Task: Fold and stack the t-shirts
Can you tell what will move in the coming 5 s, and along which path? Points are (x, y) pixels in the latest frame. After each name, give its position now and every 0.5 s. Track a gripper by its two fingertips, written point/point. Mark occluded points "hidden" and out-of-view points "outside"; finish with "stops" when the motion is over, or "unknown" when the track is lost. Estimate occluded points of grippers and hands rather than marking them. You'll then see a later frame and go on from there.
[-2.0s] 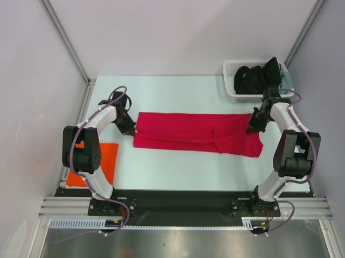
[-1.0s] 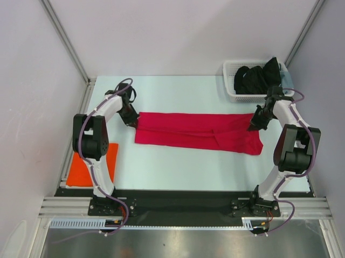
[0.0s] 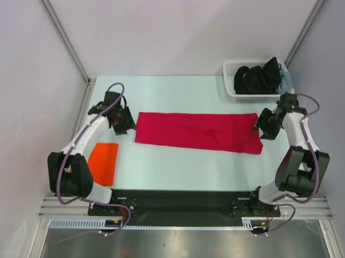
robot's left gripper: (127, 133)/(136, 129) (135, 144)/(142, 139) (137, 147)/(141, 143) (139, 146)/(140, 145) (139, 145)/(139, 145) (135, 144)/(139, 140) (134, 145)/(140, 141) (137, 143)/(137, 143) (136, 146)/(136, 146) (135, 147)/(135, 147) (129, 150)/(133, 147)
robot's right gripper: (252, 131)/(261, 137) (254, 144)/(261, 150) (251, 144)/(259, 149) (253, 144)/(258, 147) (252, 143)/(256, 145) (251, 143)/(256, 145) (251, 143)/(256, 145) (253, 144)/(255, 145) (258, 149)/(258, 149) (260, 155)/(260, 155) (262, 152)/(266, 154)

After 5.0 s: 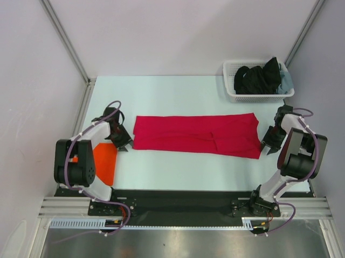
robot's left gripper: (127, 150)/(132, 146) (131, 130)/(138, 126) (139, 129)/(145, 126) (139, 130)/(145, 127) (135, 125)/(143, 123) (137, 129)/(142, 128) (136, 129)/(136, 129) (132, 127)/(132, 127) stops
robot's right gripper: (262, 150)/(267, 153) (242, 136)/(249, 141) (246, 144)/(250, 149) (245, 145)/(249, 150) (245, 145)/(249, 150) (245, 145)/(248, 150) (245, 146)/(248, 150) (245, 145)/(249, 149) (245, 144)/(245, 144) (243, 128)/(243, 128) (240, 120)/(240, 120)

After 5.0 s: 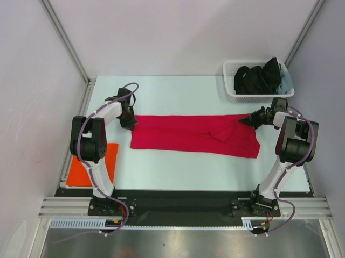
robot's left gripper: (132, 129)/(132, 129) (126, 131)/(133, 129) (142, 137)/(148, 136) (144, 142)/(149, 141) (143, 142)/(148, 141) (143, 142)/(148, 141) (144, 144)/(149, 142) (143, 145)/(148, 143) (143, 145)/(148, 144) (142, 143)/(148, 142) (140, 146)/(145, 143)
robot's right gripper: (240, 120)/(240, 120) (242, 114)/(244, 119) (225, 136)/(227, 137) (221, 143)/(223, 144) (216, 130)/(218, 130) (218, 122)/(222, 123) (224, 132)/(230, 133) (221, 136)/(226, 137) (214, 112)/(220, 113) (236, 129)/(245, 133) (246, 148)/(251, 152)

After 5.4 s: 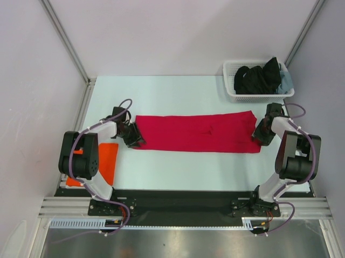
red t-shirt: (197, 133) (196, 137) (196, 137) (196, 137) (195, 140) (195, 140) (195, 140) (195, 140) (195, 140) (185, 141) (172, 142)
robot's left gripper: (141, 147)/(146, 145) (132, 154)/(139, 150) (118, 133)/(127, 130) (121, 129)/(129, 126) (131, 137)/(140, 134) (142, 133)/(155, 131) (139, 127)/(152, 128) (140, 133)/(152, 134) (146, 133)/(146, 133) (137, 149)/(137, 149) (140, 160)/(140, 160)
robot's right gripper: (254, 140)/(260, 144) (218, 122)/(227, 125) (159, 136)/(168, 135) (161, 154)/(170, 152) (182, 167)/(200, 165) (220, 130)/(235, 140) (223, 127)/(237, 137) (219, 127)/(233, 136) (219, 128)/(233, 136) (204, 121)/(219, 126) (182, 109)/(197, 109)

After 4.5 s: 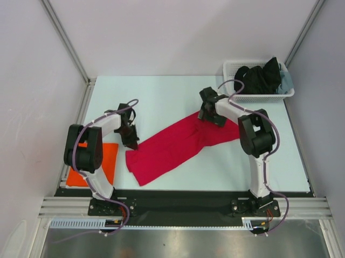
red t-shirt: (185, 141) (172, 142) (181, 138) (190, 135) (190, 136) (190, 137) (190, 136) (189, 136) (186, 132) (185, 131) (184, 131)
robot's left gripper: (137, 149)/(137, 149) (140, 160)/(140, 160) (168, 171)/(168, 171) (177, 171)/(177, 171) (156, 164)/(166, 161) (162, 113)/(167, 111) (173, 100)/(180, 98) (180, 97)/(180, 96) (171, 91)/(171, 91) (160, 91)/(164, 89) (145, 114)/(153, 111)
robot's right gripper: (204, 121)/(219, 126) (182, 109)/(197, 109) (183, 104)/(197, 101) (184, 102)/(197, 98) (202, 90)/(218, 92) (209, 95)/(219, 97) (210, 99)/(221, 101) (209, 98)/(218, 99) (212, 91)/(212, 91) (206, 89)/(213, 89) (199, 102)/(214, 103)

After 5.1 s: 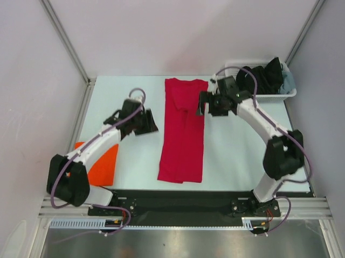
red t-shirt: (184, 131) (184, 131) (184, 131) (184, 131) (184, 131) (185, 133) (185, 133) (186, 136) (186, 140) (186, 123) (186, 120)
robot's left gripper: (149, 131)/(157, 129) (154, 163)/(160, 162) (155, 173)/(161, 171) (159, 174)/(162, 174) (161, 176)/(161, 176) (161, 180)/(164, 180) (163, 182)/(167, 180) (165, 184)/(165, 184) (165, 191)/(165, 191) (172, 139)/(172, 139) (166, 126)/(166, 126)
robot's right gripper: (196, 115)/(212, 115) (200, 167)/(213, 171) (198, 177)/(206, 179) (198, 176)/(202, 177) (205, 179)/(205, 179) (207, 181)/(207, 181) (202, 183)/(206, 184) (209, 187)/(209, 187) (210, 192)/(210, 192) (211, 141)/(211, 141) (207, 124)/(207, 124)

